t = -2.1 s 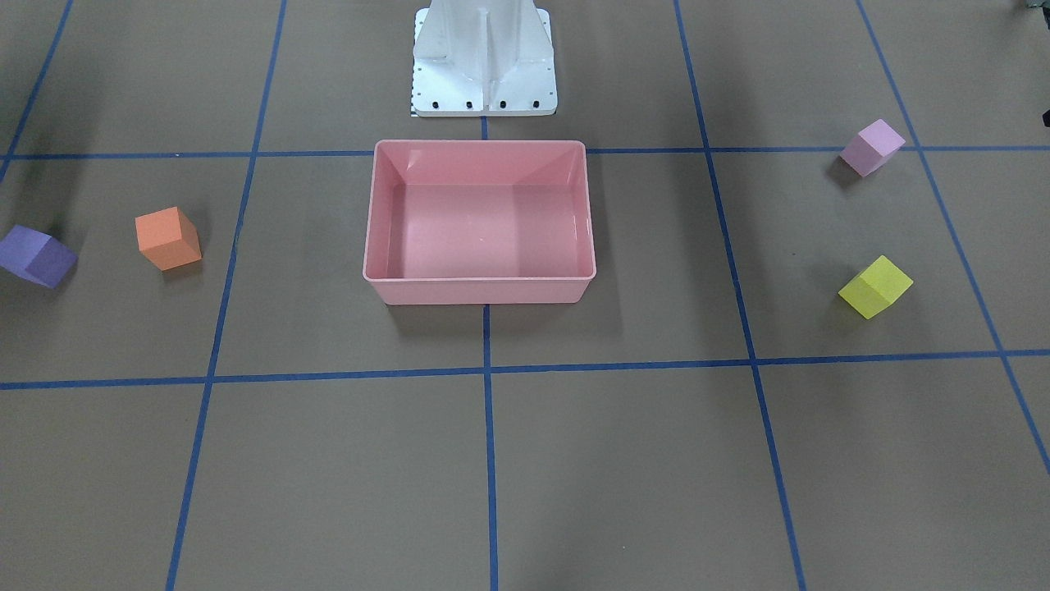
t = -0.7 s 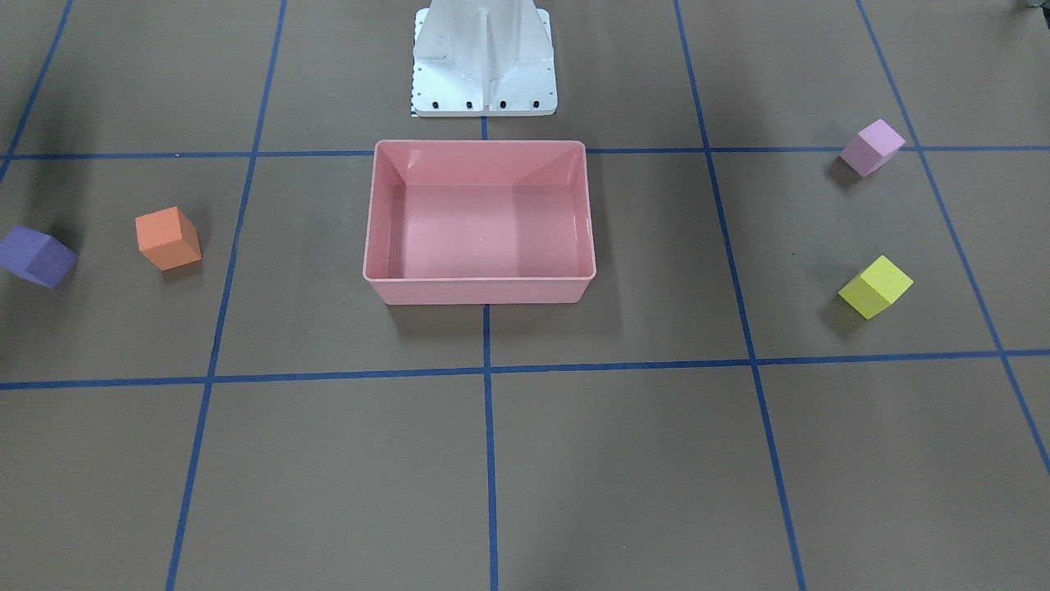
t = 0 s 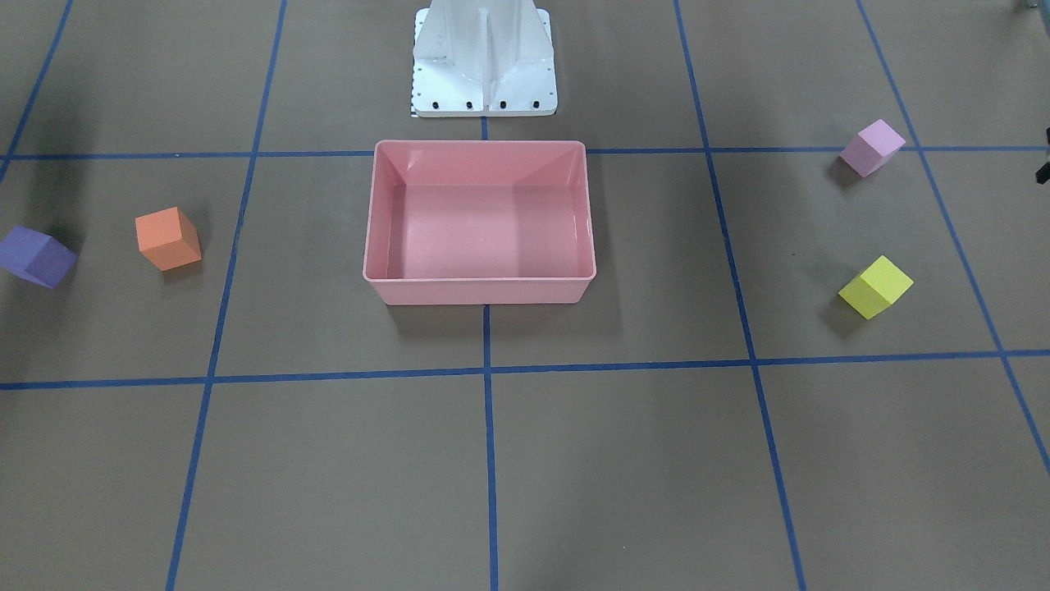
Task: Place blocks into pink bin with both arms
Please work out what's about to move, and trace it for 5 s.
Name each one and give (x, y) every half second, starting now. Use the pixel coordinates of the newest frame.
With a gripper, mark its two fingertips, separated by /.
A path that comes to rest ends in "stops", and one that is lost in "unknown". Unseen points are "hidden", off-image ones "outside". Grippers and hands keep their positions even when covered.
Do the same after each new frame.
robot's left gripper: outside/(1038, 183) (1015, 278)/(956, 241) (919, 290)/(868, 255) (904, 291)/(854, 258) (902, 290)/(853, 256) (899, 286)/(851, 252) (913, 293)/(863, 260) (920, 308)/(868, 276) (904, 299)/(855, 265) (905, 298)/(856, 264) (893, 297)/(846, 264)

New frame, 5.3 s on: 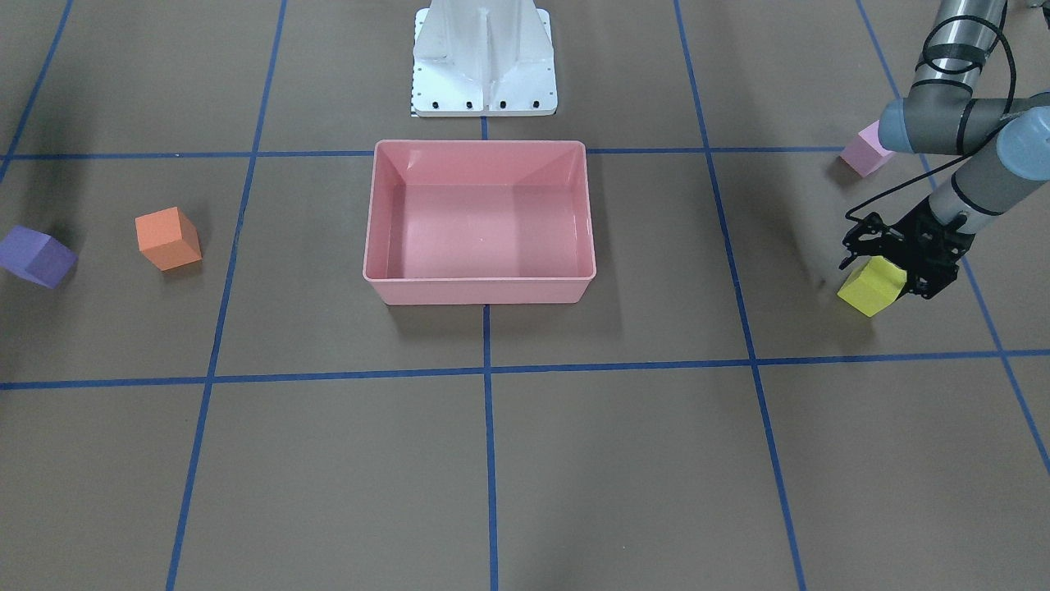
yellow block: (873, 286) (838, 276) (776, 257) (684, 239) (567, 222) (479, 211) (449, 214) (440, 215) stops
robot's left gripper: (888, 298)/(842, 267) (870, 293)/(840, 271) (824, 270)/(790, 249) (666, 243)/(630, 226) (545, 199)/(509, 187) (545, 182)/(488, 163) (592, 178)/(534, 157) (595, 179)/(537, 159) (596, 181)/(538, 160) (597, 182)/(539, 161) (667, 203)/(609, 177)
robot's right gripper: outside outside outside outside outside outside (125, 235)/(61, 252) (196, 228)/(136, 242) (190, 227)/(130, 239) (193, 233)/(136, 243) (202, 226)/(164, 235)

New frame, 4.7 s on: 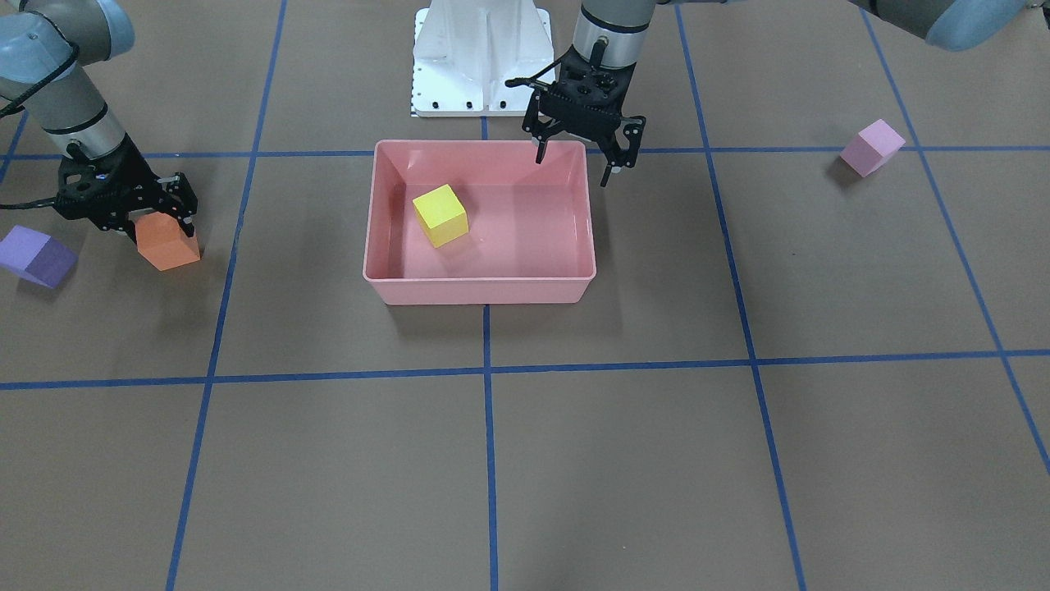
orange block: (167, 238) (191, 226) (238, 215) (341, 196) (422, 209) (493, 235) (548, 254) stops
robot's left gripper: (602, 185)/(544, 163) (722, 210)/(663, 182) (852, 209)/(792, 180) (907, 186)/(852, 158) (942, 157)/(890, 128) (954, 139)/(903, 110) (958, 139)/(907, 111) (955, 132)/(905, 118) (944, 123)/(899, 121) (929, 125)/(886, 129) (907, 131)/(867, 138)
robot's right gripper: (193, 233)/(141, 243) (209, 221)/(170, 230) (261, 210)/(220, 217) (361, 189)/(318, 189) (487, 197)/(446, 192) (530, 184)/(470, 178) (489, 166)/(423, 166) (414, 192)/(342, 193) (300, 226)/(218, 235) (226, 239)/(137, 255) (215, 242)/(124, 261)

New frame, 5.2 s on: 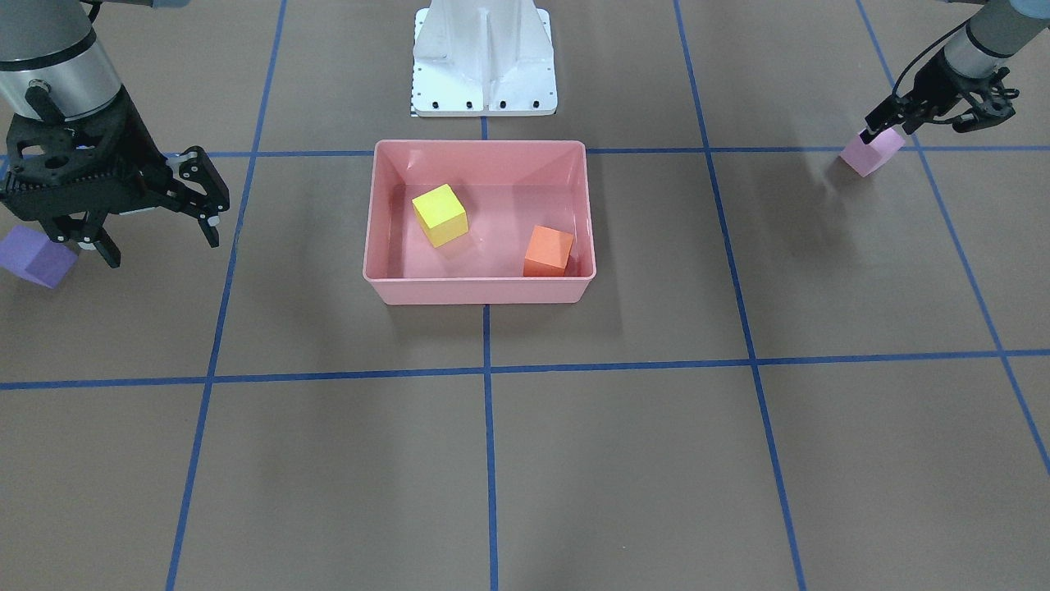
light pink block: (871, 148) (871, 148) (868, 144) (860, 135) (801, 136) (676, 158) (543, 203) (487, 235) (491, 235) stops
robot's left gripper: (905, 132)/(865, 140) (897, 141)/(857, 150) (885, 154)/(846, 162) (863, 141)/(835, 144) (819, 135)/(789, 135) (692, 167)/(656, 167) (535, 197)/(493, 196) (500, 191)/(435, 187) (495, 187)/(429, 182) (483, 179)/(418, 172) (479, 176)/(415, 169)
robot's right gripper: (213, 243)/(123, 262) (209, 246)/(117, 264) (205, 248)/(113, 266) (204, 249)/(112, 267) (181, 253)/(89, 270) (114, 260)/(27, 280) (27, 262)/outside outside outside outside (18, 246)/outside

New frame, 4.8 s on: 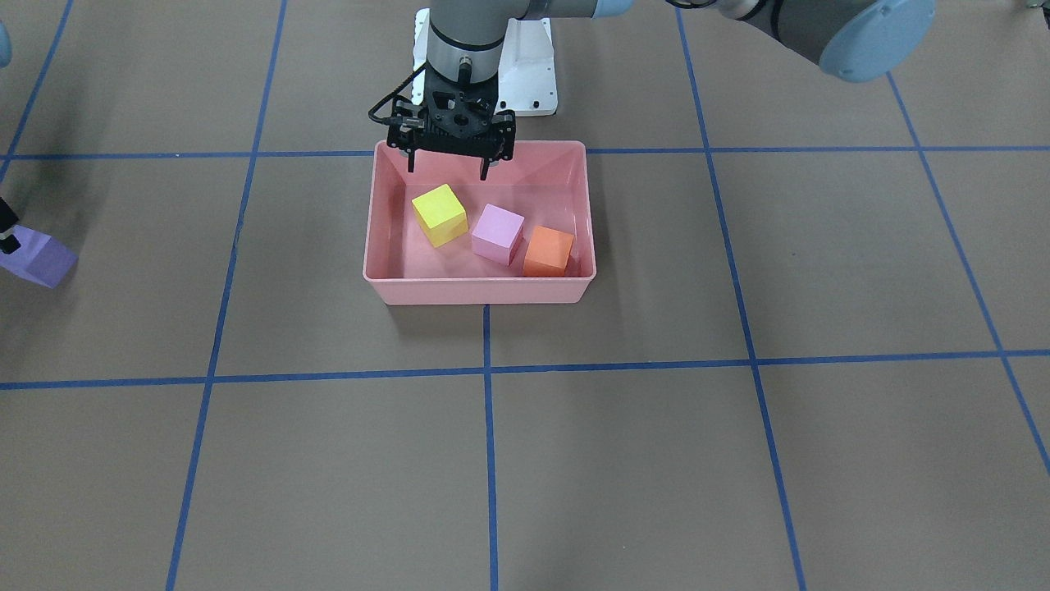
purple block: (36, 256) (36, 256) (36, 256) (36, 256) (36, 258) (36, 260) (68, 262) (136, 264) (241, 262) (345, 260) (435, 258)
robot's left gripper: (480, 177)/(415, 169) (480, 177)/(415, 169) (482, 178)/(418, 171) (484, 180)/(419, 173) (485, 180)/(420, 174) (492, 192)/(427, 182) (567, 213)/(502, 195) (723, 237)/(657, 211) (903, 246)/(832, 214) (1038, 217)/(964, 188) outside/(979, 181)
robot's right gripper: (12, 251)/outside (28, 246)/outside (43, 249)/outside (53, 248)/outside (56, 248)/(1, 234) (52, 255)/(12, 245) (82, 262)/(45, 256) (156, 254)/(119, 257) (266, 251)/(227, 254) (415, 206)/(373, 206) (477, 188)/(419, 186)

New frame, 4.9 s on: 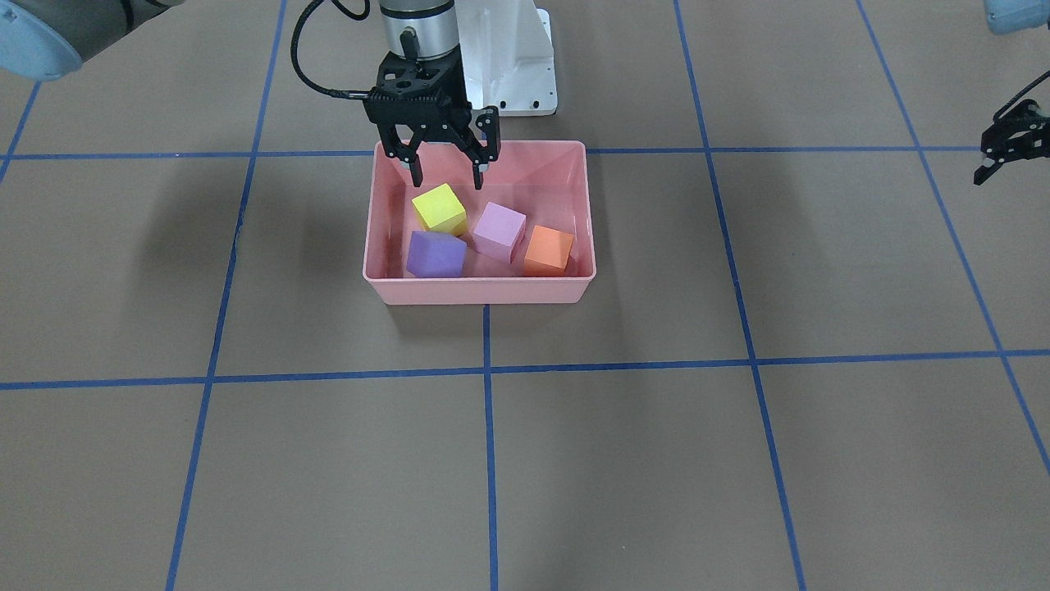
purple block: (436, 258) (428, 262) (420, 266) stops
robot's left gripper: outside/(979, 181) outside/(1003, 181) outside outside outside outside outside outside stops
robot's right gripper: (476, 189)/(422, 187) (420, 217)/(348, 217) (219, 263)/(131, 273) outside outside outside stops

